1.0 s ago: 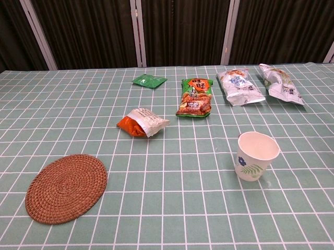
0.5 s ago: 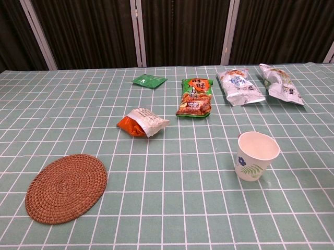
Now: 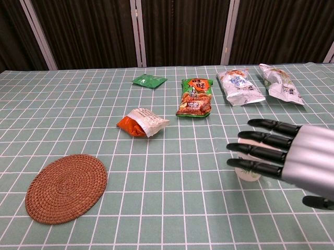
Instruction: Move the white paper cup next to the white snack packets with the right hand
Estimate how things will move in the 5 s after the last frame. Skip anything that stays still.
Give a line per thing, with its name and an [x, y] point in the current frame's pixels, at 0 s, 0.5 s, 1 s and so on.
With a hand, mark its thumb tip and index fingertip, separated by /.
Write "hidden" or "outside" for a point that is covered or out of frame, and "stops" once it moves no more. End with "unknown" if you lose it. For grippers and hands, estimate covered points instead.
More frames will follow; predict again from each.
white paper cup with floral print: [255, 156] [255, 156] [256, 156] [258, 155] [250, 157] [247, 168] [246, 170] [245, 170] [245, 170] [243, 166] [244, 163]
right robot hand: [303, 201]/[228, 162] [272, 187]/[202, 171] [271, 179]/[221, 160] [263, 174]/[234, 160] [252, 172]/[226, 154] [251, 183]/[218, 153] [257, 188]/[207, 140] [261, 191]/[203, 156] [258, 188]/[202, 167] [253, 186]/[200, 176] [248, 180]/[209, 169]

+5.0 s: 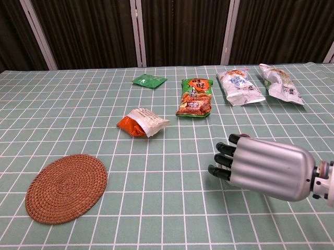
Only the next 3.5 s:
white paper cup with floral print: [244, 163] [240, 133] [245, 106] [244, 113] [247, 113] [243, 116] [248, 123] [248, 123]
right robot hand: [248, 180]/[209, 169] [242, 147]/[206, 120] [242, 114]/[229, 81] [239, 119]/[229, 88] [241, 119]/[233, 89] [239, 126]/[230, 88] [242, 134]/[230, 93] [253, 118]/[239, 65]

